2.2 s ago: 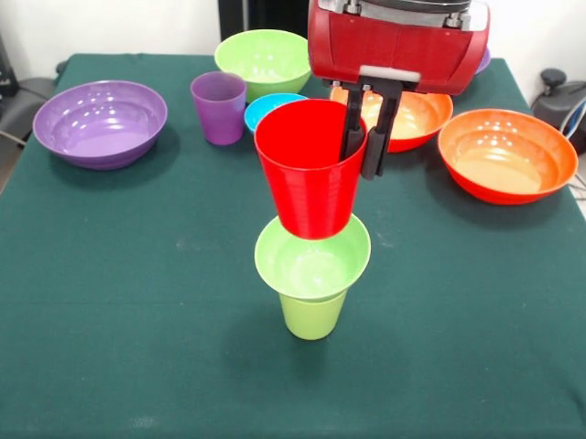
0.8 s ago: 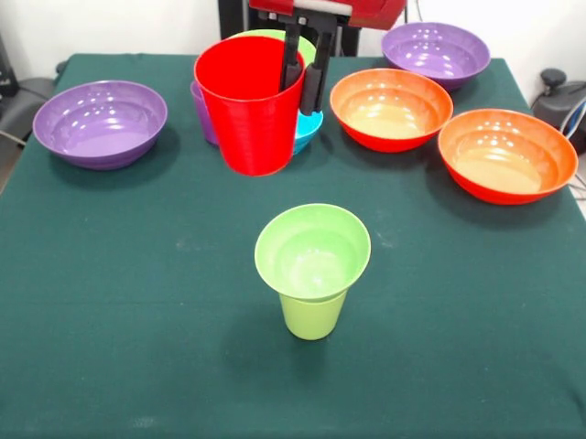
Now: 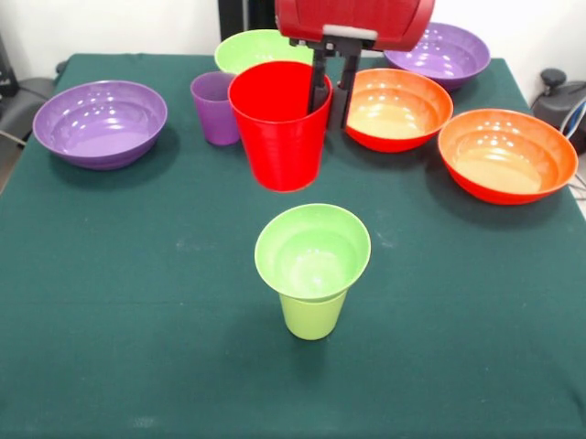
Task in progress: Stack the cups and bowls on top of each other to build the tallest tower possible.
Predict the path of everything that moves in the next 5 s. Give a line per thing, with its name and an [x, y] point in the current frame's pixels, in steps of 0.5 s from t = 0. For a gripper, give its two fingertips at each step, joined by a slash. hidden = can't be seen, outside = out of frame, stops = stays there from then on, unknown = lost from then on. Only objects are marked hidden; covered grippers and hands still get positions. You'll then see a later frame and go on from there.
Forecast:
red cup: [281, 124] [300, 137] [302, 144] [293, 152] [291, 161] [293, 172] [305, 191] [326, 204] [347, 207] [350, 210] [346, 216]
gripper: [336, 130]/[336, 130] [353, 141]/[353, 141] [351, 147]/[351, 147] [342, 156]/[342, 156] [343, 162]/[343, 162] [344, 180]/[344, 180] [355, 198]/[355, 198] [377, 205]/[377, 205] [399, 208]/[399, 208] [396, 211]/[396, 211] [394, 218]/[394, 218]

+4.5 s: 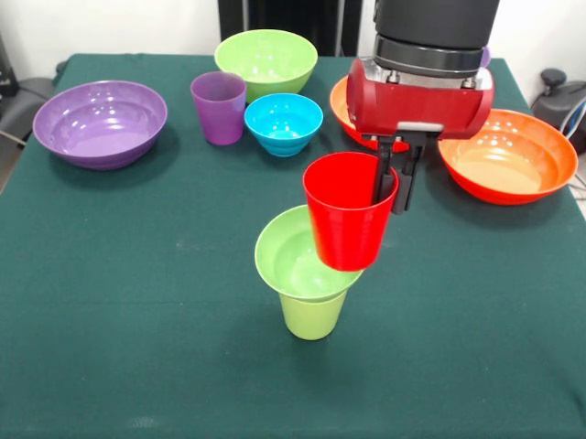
red cup: [350, 210] [345, 216] [339, 218] [340, 212] [337, 210] [326, 211] [318, 212] [324, 213] [331, 216] [321, 229] [281, 253]
small green bowl: [312, 253] [312, 253] [312, 253] [313, 253] [316, 254] [315, 256] [315, 257] [316, 256] [317, 254] [314, 257] [295, 276]
gripper: [396, 211]/[396, 211] [394, 218]/[394, 218] [386, 218]/[386, 218] [386, 212]/[386, 212] [379, 210]/[379, 210] [365, 211]/[365, 211] [359, 212]/[359, 212] [368, 212]/[368, 212] [375, 212]/[375, 212] [367, 230]/[367, 230] [323, 256]/[323, 256]

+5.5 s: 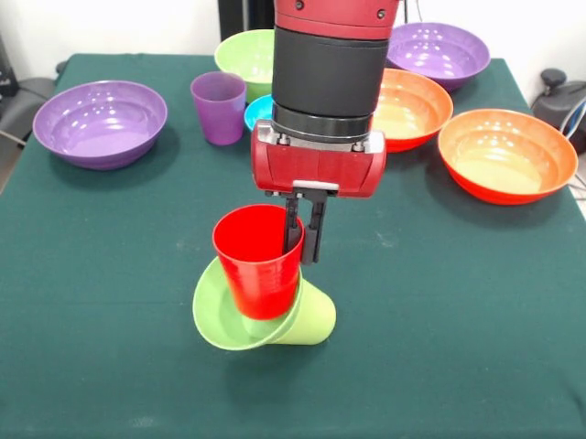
red cup: [259, 260] [264, 250] [272, 234] [277, 235] [283, 238] [290, 240] [297, 239] [304, 237] stops
small green bowl: [248, 299] [254, 293] [258, 273] [264, 276] [271, 277] [279, 275] [288, 271] [315, 262] [323, 261] stops
green cup: [293, 312] [294, 309] [296, 304] [298, 305] [301, 306] [304, 306] [307, 305] [318, 303] stops
gripper: [305, 262]/[305, 262] [309, 252]/[309, 252] [316, 236]/[316, 236] [322, 236]/[322, 236] [329, 239]/[329, 239] [332, 241]/[332, 241] [340, 240]/[340, 240] [349, 237]/[349, 237] stops

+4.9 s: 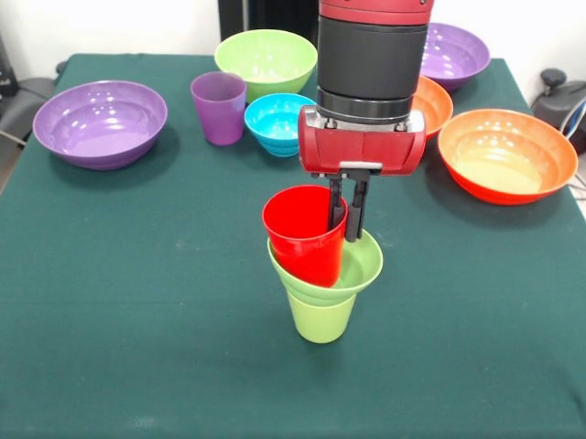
red cup: [306, 238] [306, 238] [307, 239] [327, 239] [351, 240] [348, 239] [333, 237] [327, 237] [327, 237] [326, 237] [320, 236]
small green bowl: [325, 262] [325, 262] [325, 262] [328, 262] [341, 262] [339, 261] [328, 260] stops
gripper: [349, 239]/[349, 239] [349, 239]/[349, 239] [350, 239]/[350, 239] [370, 238]/[370, 238] [393, 239]/[393, 239] [392, 238]/[392, 238] [375, 237]/[375, 237] [370, 237]/[370, 237] [370, 237]/[370, 237] [368, 237]/[368, 237] [362, 237]/[362, 237]

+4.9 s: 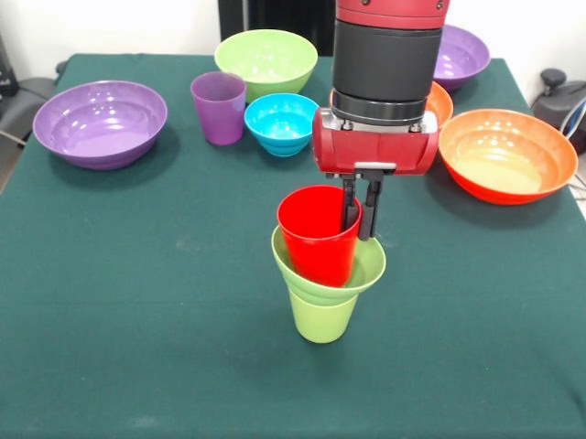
red cup: [320, 236] [320, 236] [323, 243] [323, 251] [323, 252] [321, 245] [320, 240] stops
gripper: [362, 237]/[362, 237] [362, 237]/[362, 237] [363, 242]/[363, 242] [365, 253]/[365, 253] [365, 254]/[365, 254] [362, 245]/[362, 245] [363, 241]/[363, 241] [363, 241]/[363, 241] [363, 241]/[363, 241] [363, 241]/[363, 241] [369, 241]/[357, 241]

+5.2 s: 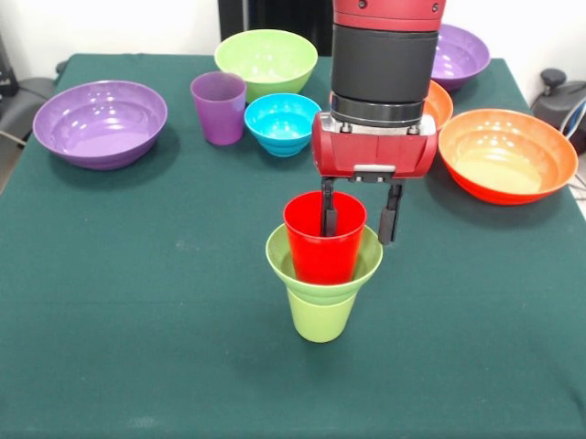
gripper: [384, 242]/[341, 241] [384, 242]/[341, 241] [385, 239]/[342, 238] [394, 206]/[348, 205] [395, 164]/[346, 161] [392, 103]/[342, 99] [397, 60]/[354, 57] [386, 54]/[349, 53] [305, 58]/[270, 56] [186, 42]/[156, 34] [194, 55]/[165, 49]

